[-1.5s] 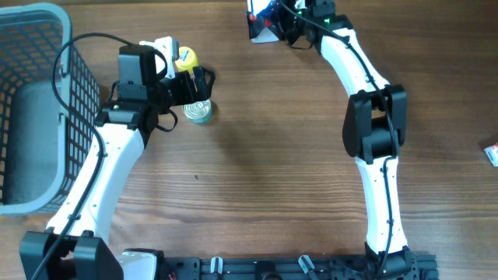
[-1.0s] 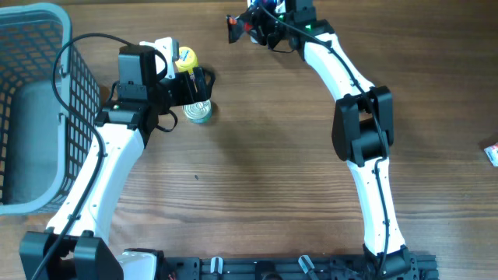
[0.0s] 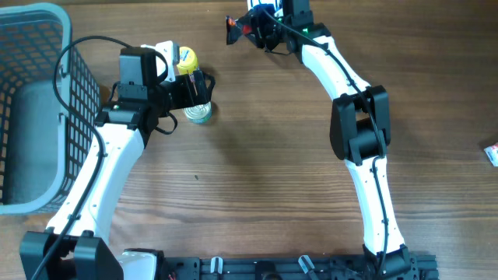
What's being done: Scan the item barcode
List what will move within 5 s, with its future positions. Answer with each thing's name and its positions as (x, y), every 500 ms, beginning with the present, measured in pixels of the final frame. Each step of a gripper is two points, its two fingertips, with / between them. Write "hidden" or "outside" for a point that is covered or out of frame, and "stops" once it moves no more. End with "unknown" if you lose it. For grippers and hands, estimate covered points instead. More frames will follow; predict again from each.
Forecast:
black and red snack packet: (238, 29) (306, 39) (373, 49) (440, 59) (467, 98) (488, 128) (487, 123) (487, 118) hidden (486, 117) (486, 117)
robot's left gripper: (178, 86)/(212, 81) (174, 86)/(208, 80) (174, 83)/(208, 78) (193, 80)/(228, 79) (206, 83)/(241, 85) (206, 84)/(242, 85) (206, 84)/(242, 85) (204, 83)/(240, 84) (172, 66)/(214, 63) (112, 85)/(159, 68) (79, 125)/(121, 96)
robot's right gripper: (239, 21)/(243, 31) (246, 19)/(253, 27) (343, 20)/(356, 26) (456, 43)/(468, 52) (468, 94)/(477, 103) outside outside (488, 95)/outside (479, 5)/outside (313, 46)/(348, 50) (232, 83)/(263, 77)

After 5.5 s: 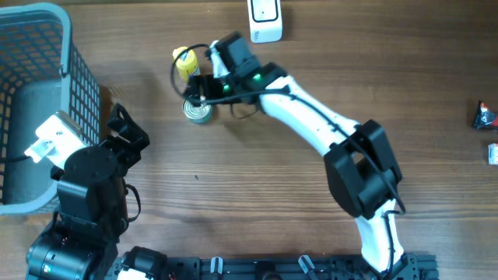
green-labelled tin can: (198, 109) hidden hidden hidden hidden hidden hidden (293, 112) (294, 116) (292, 118) (276, 123)
robot's left gripper: (80, 140)/(119, 108) (66, 149)/(104, 115) stops
robot's right gripper: (183, 97)/(215, 94) (190, 108)/(220, 99) (175, 115)/(203, 99) (181, 117)/(203, 99) (189, 123)/(207, 105) (202, 119)/(221, 104) (237, 103)/(260, 94) (280, 119)/(302, 108) (289, 134)/(312, 113) (278, 129)/(308, 116) (250, 123)/(280, 140)

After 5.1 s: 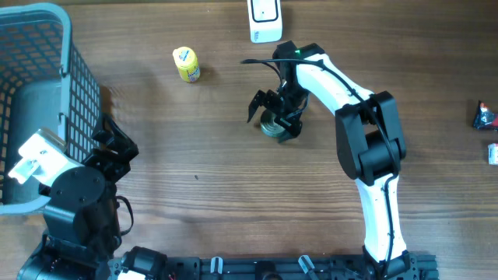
green-labelled tin can: (273, 124) (273, 124) (273, 124) (274, 115) (279, 103) (284, 96) stops
robot's right gripper: (249, 122)/(278, 141) (256, 123)/(281, 145) (260, 112)/(281, 137) (267, 112)/(283, 128) (270, 99)/(296, 99) (271, 104)/(300, 89) (272, 106)/(305, 103) (263, 96)/(294, 108) (254, 90)/(275, 116) (257, 92)/(278, 118) (277, 83)/(299, 108)

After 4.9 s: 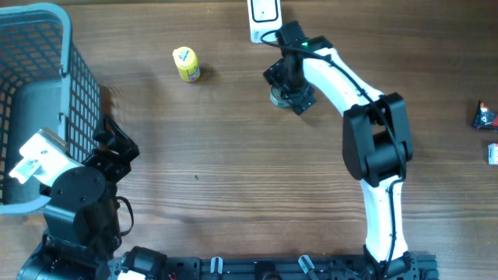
green-labelled tin can: (283, 95) (288, 98) (289, 99) (292, 102) (294, 104) (294, 100) (292, 91) (292, 90) (290, 90) (287, 88) (286, 86)
robot's right gripper: (273, 84)/(295, 109) (281, 87)/(300, 108) (281, 87)/(305, 102) (284, 91)/(315, 103) (285, 98)/(305, 114) (281, 96)/(303, 108) (278, 85)/(306, 87) (279, 90)/(312, 91) (273, 92)/(306, 94) (266, 90)/(299, 94) (274, 81)/(306, 86)

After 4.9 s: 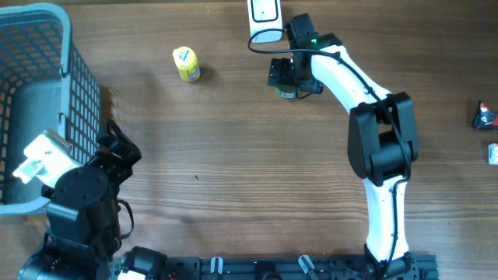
green-labelled tin can: (286, 86) (287, 87) (287, 87) (288, 87) (291, 94) (296, 111) (294, 128) (295, 144) (281, 144) (273, 136) (265, 106)
robot's right gripper: (273, 81)/(306, 86) (272, 87)/(303, 89) (271, 85)/(302, 86) (276, 86)/(299, 86) (279, 92)/(302, 92) (282, 111)/(307, 111) (283, 130)/(308, 131) (283, 147)/(308, 149) (267, 143)/(290, 150) (260, 136)/(282, 143) (249, 106)/(268, 108)

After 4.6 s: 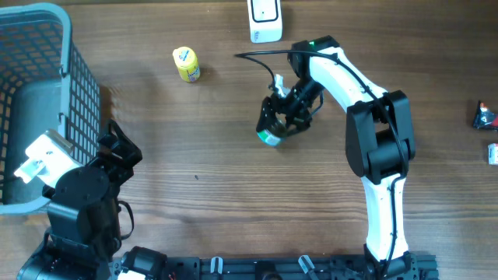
green-labelled tin can: (272, 134) (264, 99) (256, 65) (255, 28) (261, 5) (257, 6) hidden hidden hidden hidden hidden
robot's left gripper: (72, 155)/(111, 123) (73, 155)/(111, 123) (75, 153)/(114, 121) (85, 146)/(125, 114) (85, 146)/(125, 114) (85, 146)/(125, 115) (85, 149)/(125, 118) (85, 149)/(125, 118) (85, 149)/(125, 118) (85, 149)/(126, 118) (90, 148)/(130, 118)
robot's right gripper: (258, 129)/(279, 135) (247, 100)/(266, 102) (238, 70)/(254, 66) (246, 32)/(267, 26) (254, 5)/outside (249, 5)/outside (249, 10)/outside (246, 17)/(269, 5) (254, 3)/outside (339, 10)/outside (463, 34)/outside

